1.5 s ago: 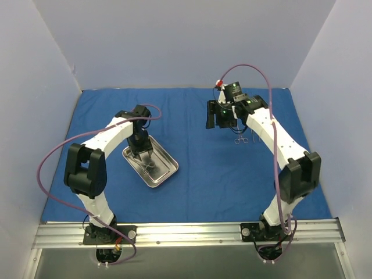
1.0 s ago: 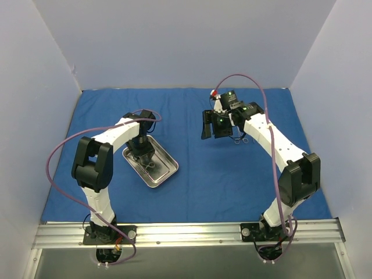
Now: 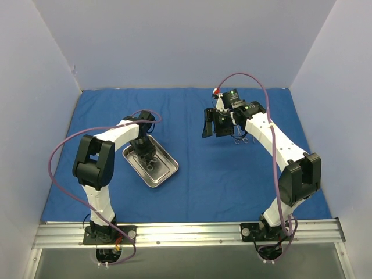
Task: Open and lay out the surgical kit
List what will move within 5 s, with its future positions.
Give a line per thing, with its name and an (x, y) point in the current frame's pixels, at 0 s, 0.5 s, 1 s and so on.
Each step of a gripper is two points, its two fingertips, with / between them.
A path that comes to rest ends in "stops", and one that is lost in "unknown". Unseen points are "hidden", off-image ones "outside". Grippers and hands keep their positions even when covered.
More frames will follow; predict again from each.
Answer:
steel ring-handled forceps: (146, 161) (153, 158) (157, 159) (157, 159) (157, 159) (155, 158) (153, 157) (156, 151) (162, 143) (165, 144) (163, 149)
left gripper: (145, 163)/(150, 160) (151, 162)/(155, 159) (152, 161)/(158, 158) (150, 155)/(159, 151) (153, 160)/(161, 157) (154, 159)/(158, 158) (152, 154)/(155, 153) (155, 148)/(157, 147) (161, 141)/(164, 141) (164, 143)/(167, 142) (166, 143)/(168, 141)
right gripper: (203, 137)/(217, 137) (202, 137)/(216, 136) (202, 137)/(216, 136) (202, 136)/(217, 136) (203, 137)/(217, 137) (203, 136)/(217, 136) (203, 136)/(217, 136) (194, 133)/(207, 134) (178, 127)/(186, 130) (167, 129)/(174, 134) (165, 133)/(169, 136)

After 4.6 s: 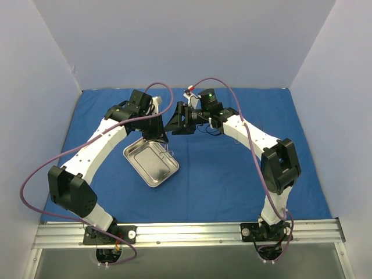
steel ring-handled forceps: (166, 145) (163, 150) (170, 145) (175, 143) (176, 142) (173, 133) (175, 134) (189, 133) (219, 134) (224, 136) (225, 135)
left gripper: (165, 143)/(168, 142) (166, 143)/(169, 141) (160, 144)/(168, 142) (164, 152)/(171, 150) (170, 152)/(173, 150) (167, 145)/(169, 144) (169, 145)/(172, 143) (159, 138)/(165, 136) (149, 141)/(157, 139) (147, 143)/(155, 141) (147, 143)/(155, 141)
right gripper: (164, 130)/(172, 134) (166, 134)/(169, 137) (173, 130)/(175, 132) (177, 127)/(179, 130) (177, 126)/(180, 128) (171, 119)/(181, 123) (170, 127)/(174, 130) (185, 128)/(188, 130) (216, 130)/(219, 131) (221, 133)/(224, 133) (221, 131)/(225, 131)

